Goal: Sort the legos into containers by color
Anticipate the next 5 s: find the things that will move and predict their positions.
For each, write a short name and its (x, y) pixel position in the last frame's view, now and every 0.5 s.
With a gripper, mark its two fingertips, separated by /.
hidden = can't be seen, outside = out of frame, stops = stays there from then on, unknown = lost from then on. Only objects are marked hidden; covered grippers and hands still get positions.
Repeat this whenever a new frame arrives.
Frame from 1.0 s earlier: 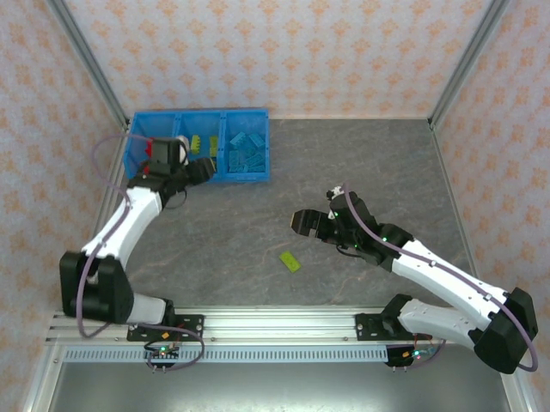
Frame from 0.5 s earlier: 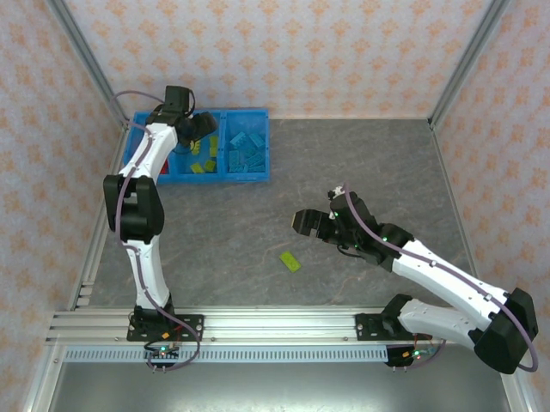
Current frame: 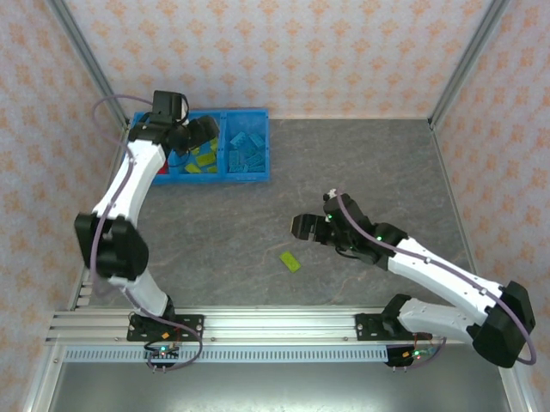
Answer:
lime green lego brick: (290, 261) hidden hidden hidden (219, 161) (205, 147) (202, 149) stops
robot's left gripper: (193, 143)/(214, 131) (203, 188)/(232, 195) (225, 230)/(243, 243) (208, 214)/(233, 227) (168, 207)/(202, 213) (164, 206)/(198, 209) (156, 206)/(191, 203) (140, 207)/(174, 196) (147, 203)/(178, 195) (163, 195)/(193, 191) (166, 193)/(196, 191)
robot's right gripper: (296, 224)/(322, 228) (278, 261)/(301, 253) (288, 264)/(300, 260) (282, 243)/(289, 241) (220, 171)/(227, 169) (197, 146)/(204, 143) (198, 158)/(210, 152) (268, 164)/(291, 155) (384, 196)/(415, 205) (382, 191)/(411, 201) (379, 189)/(408, 199)

